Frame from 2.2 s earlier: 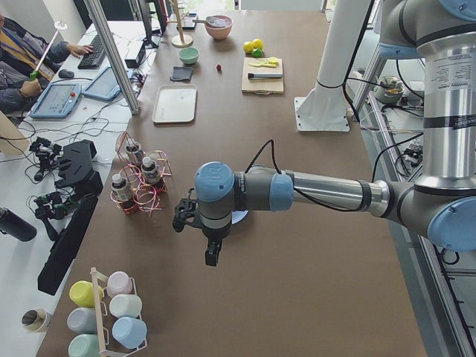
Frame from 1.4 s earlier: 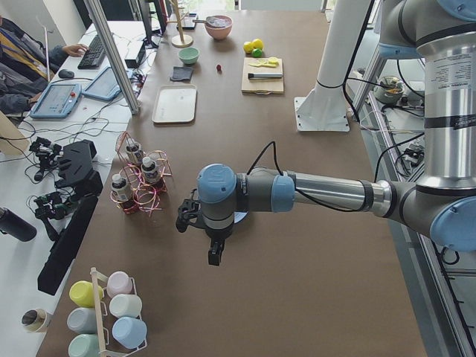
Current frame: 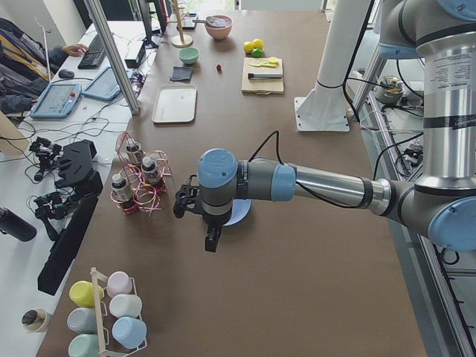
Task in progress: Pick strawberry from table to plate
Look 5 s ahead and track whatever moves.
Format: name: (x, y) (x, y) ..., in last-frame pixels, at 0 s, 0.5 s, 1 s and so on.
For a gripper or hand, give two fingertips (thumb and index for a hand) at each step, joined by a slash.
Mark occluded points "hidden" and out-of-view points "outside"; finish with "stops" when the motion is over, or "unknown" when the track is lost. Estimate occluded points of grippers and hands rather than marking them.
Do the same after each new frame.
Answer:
robot's left gripper: (213, 247)/(220, 220) (215, 245)/(222, 219) (218, 244)/(225, 219) (215, 242)/(221, 218) (215, 242)/(219, 219) (219, 234)/(222, 214) (217, 232)/(220, 213) (218, 234)/(222, 216) (220, 234)/(222, 219) (220, 233)/(221, 221) (220, 227)/(221, 226)

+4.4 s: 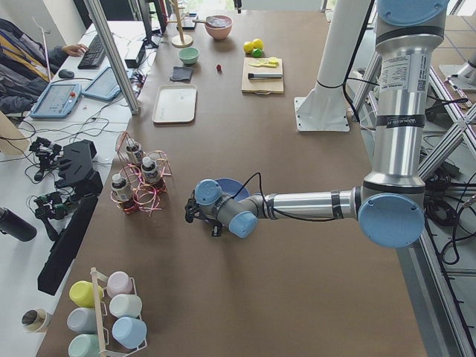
blue plate: (223, 202) (223, 195) (223, 188) (224, 169) (228, 139) (231, 109) (233, 110) stops
robot's left gripper: (220, 233)/(221, 221) (220, 228)/(221, 225) (219, 219)/(219, 219) (216, 184)/(217, 183) (225, 140)/(225, 139) (231, 124)/(231, 124) (234, 124)/(234, 123) (233, 127)/(233, 119) (230, 134)/(229, 123) (228, 153)/(228, 140) (228, 166)/(229, 152)
robot's right gripper: (237, 12)/(234, 7) (237, 12)/(234, 7) (237, 12)/(234, 7) (237, 12)/(233, 7) (237, 12)/(233, 7) (236, 12)/(232, 7) (236, 14)/(231, 9) (235, 17)/(231, 12) (226, 34)/(222, 28) (214, 58)/(212, 52) (214, 69)/(213, 62)

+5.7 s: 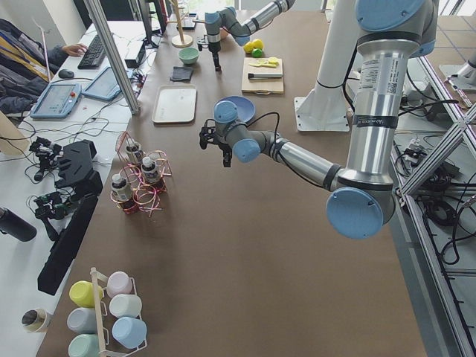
red strawberry: (219, 68) (219, 70) (219, 72) (223, 83) (232, 103) (236, 110) stops
robot's left gripper: (228, 166)/(229, 152) (228, 166)/(229, 152) (227, 169)/(228, 155) (224, 190)/(227, 175) (225, 205)/(230, 189) (225, 207)/(230, 191) (226, 207)/(230, 191) (226, 210)/(231, 193) (226, 218)/(230, 201) (227, 225)/(231, 207) (224, 229)/(228, 211)
robot's right gripper: (216, 71)/(214, 65) (214, 69)/(214, 67) (211, 69)/(211, 66) (223, 87)/(223, 84) (228, 106)/(228, 103) (233, 113)/(233, 110) (231, 112)/(232, 107) (228, 99)/(229, 91) (224, 61)/(224, 54) (228, 29)/(225, 23) (231, 7)/(227, 2)

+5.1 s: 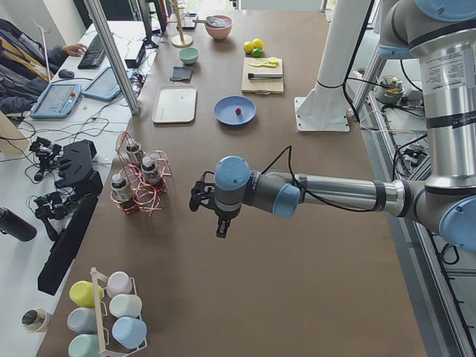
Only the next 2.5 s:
hand on the left: outside outside (8, 27)/(2, 23) (15, 40)/(12, 38) (30, 66)/(32, 66) (40, 85)/(46, 87)
robot's left gripper: (222, 234)/(227, 215) (217, 244)/(223, 224) (221, 248)/(227, 221) (228, 260)/(232, 233) (234, 267)/(237, 239) (238, 269)/(240, 240)

